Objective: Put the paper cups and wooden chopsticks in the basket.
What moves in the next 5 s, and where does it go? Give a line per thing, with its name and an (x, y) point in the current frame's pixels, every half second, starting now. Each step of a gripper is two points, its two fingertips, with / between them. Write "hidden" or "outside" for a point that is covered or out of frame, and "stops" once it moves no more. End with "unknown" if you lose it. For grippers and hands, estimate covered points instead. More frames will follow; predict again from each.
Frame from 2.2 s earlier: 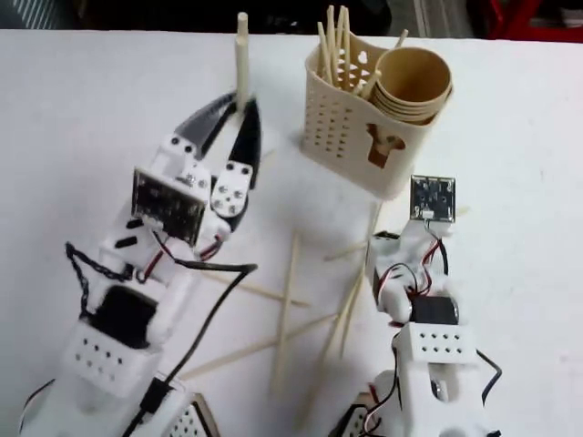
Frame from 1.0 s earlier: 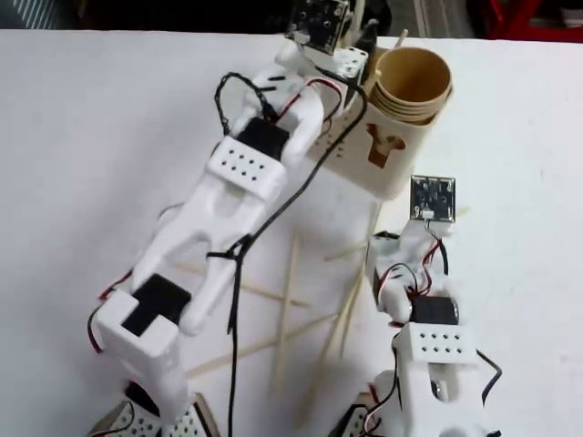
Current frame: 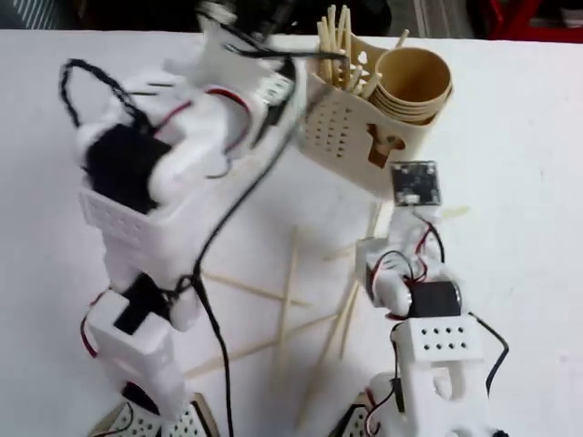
wooden chopstick: (330, 347) (332, 350) (335, 353) (338, 346) (344, 303) (348, 228) (349, 131) (350, 73) (341, 68) (328, 87) (326, 89)
wooden chopstick: (361, 280) (358, 279) (355, 278) (355, 267) (366, 215) (379, 137) (383, 56) (374, 24) (354, 46) (336, 79) (334, 82)
left gripper: (269, 38)/(290, 48) (227, 97)/(246, 104) (185, 157)/(202, 161) (154, 210)/(169, 212) (162, 239)/(178, 242) (169, 257)/(184, 261) (169, 259)/(184, 262) (166, 259)/(181, 262) (165, 259)/(179, 262) (165, 259)/(179, 262) (152, 257)/(168, 259)
right gripper: (366, 248)/(390, 248) (358, 258)/(382, 258) (349, 268)/(374, 268) (345, 269)/(368, 269) (355, 236)/(370, 238) (368, 158)/(380, 160) (380, 54)/(394, 56) (382, 15)/(395, 16) (366, 7)/(385, 7) (366, 30)/(392, 29) (373, 98)/(399, 97)

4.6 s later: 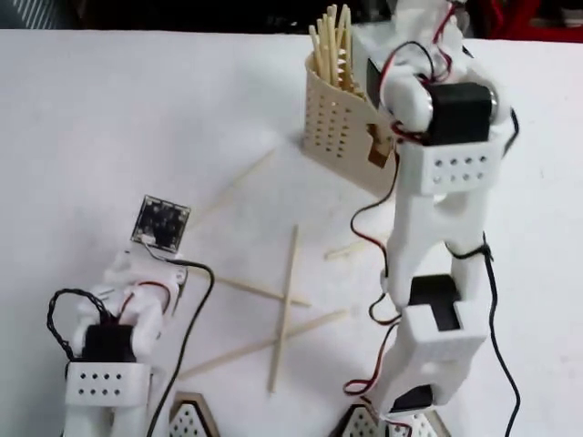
wooden chopstick: (286, 310) (286, 310) (286, 310) (284, 311) (281, 312) (293, 303) (292, 264) (302, 105) hidden (339, 80) (339, 81)
wooden chopstick: (233, 282) (233, 282) (233, 282) (233, 282) (234, 280) (243, 260) (249, 200) (298, 64) hidden hidden hidden
wooden chopstick: (217, 200) (217, 200) (217, 200) (217, 200) (217, 199) (218, 194) (217, 188) stops
left gripper: (165, 259)/(179, 262) (148, 256)/(165, 258) (112, 254)/(136, 252) (109, 253)/(133, 250) (108, 252)/(132, 249) (107, 251)/(132, 247) (106, 248)/(129, 243) stops
right gripper: (369, 36)/(396, 35) (373, 114)/(400, 113) (286, 249)/(309, 239) (261, 285)/(287, 272) (259, 298)/(279, 286) (261, 281)/(270, 274) (262, 230)/(273, 224) (291, 82)/(307, 78) (335, 20)/(349, 18) (340, 38)/(366, 35) (354, 79)/(382, 75)

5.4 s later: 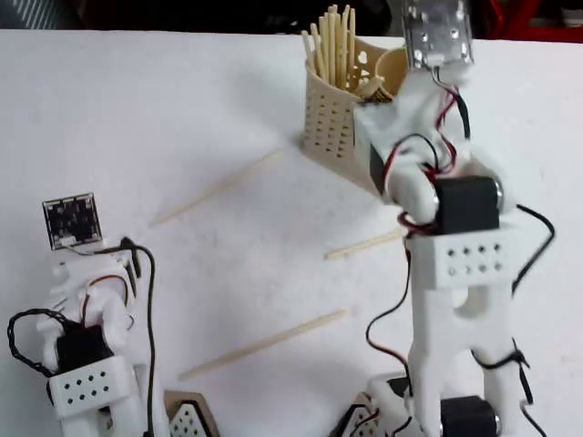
wooden chopstick: (397, 234) (397, 234) (397, 234) (397, 234) (397, 242) (420, 236) (435, 200) (418, 112) (385, 29) (352, 38) (346, 102)
right gripper: (366, 111)/(394, 107) (428, 160)/(451, 164) (472, 200)/(491, 212) (455, 204)/(472, 219) (454, 205)/(466, 217) (478, 184)/(485, 191) (480, 143)/(489, 148) (447, 65)/(459, 68) (407, 3)/(421, 4) (374, 0)/(398, 0) (384, 46)/(417, 43)

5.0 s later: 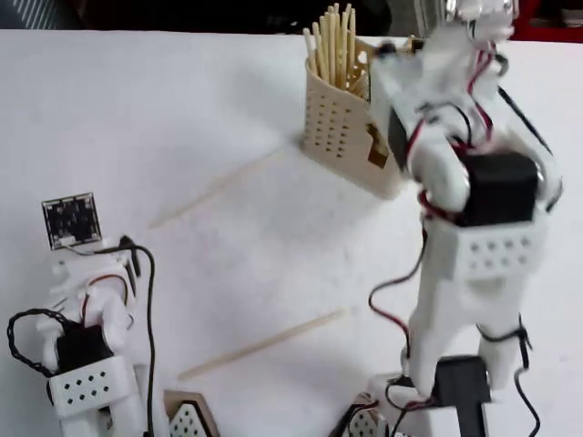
left gripper: (104, 244)/(127, 238) (123, 237)/(149, 236) (164, 233)/(187, 243) (209, 280)/(226, 302) (247, 313)/(261, 341) (267, 320)/(281, 347) (274, 322)/(285, 343) (288, 311)/(293, 320) (301, 234)/(306, 243) (325, 150)/(332, 158) (367, 55)/(377, 61)
right gripper: (384, 46)/(417, 43) (424, 165)/(454, 165) (416, 242)/(438, 246) (422, 262)/(442, 267) (426, 269)/(446, 276) (427, 269)/(447, 277) stops

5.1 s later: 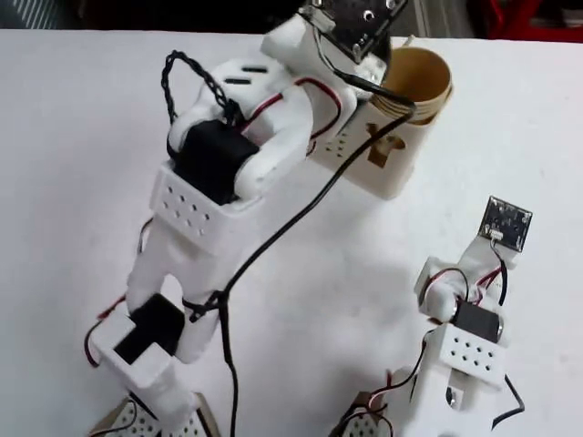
wooden chopstick: hidden hidden (342, 56) hidden (337, 82) stops
left gripper: (375, 36)/(386, 42) (375, 0)/(387, 6) (356, 22)/(367, 28) (341, 35)/(365, 52) (303, 23)/(326, 35) (248, 60)/(269, 77) (221, 119)/(239, 138) (220, 156)/(236, 174) (228, 170)/(239, 184) (228, 169)/(236, 179) (225, 163)/(232, 172)
right gripper: (430, 272)/(450, 280) (430, 272)/(450, 280) (426, 271)/(446, 279) (420, 272)/(441, 278) (420, 272)/(441, 278) (420, 272)/(441, 278) (420, 272)/(441, 278) (420, 272)/(441, 278) (413, 272)/(434, 277) stops

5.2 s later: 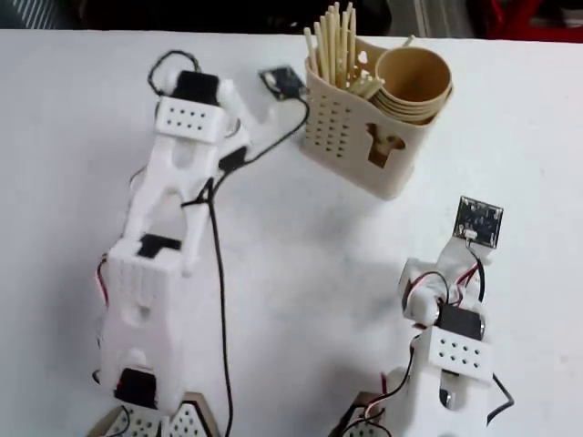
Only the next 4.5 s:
left gripper: (224, 161)/(230, 168) (264, 93)/(273, 100) (300, 36)/(312, 44) (317, 28)/(334, 35) (334, 19)/(357, 26) (339, 18)/(364, 24) (294, 48)/(314, 54) (248, 78)/(263, 83) (203, 122)/(214, 127) (175, 161)/(185, 167)

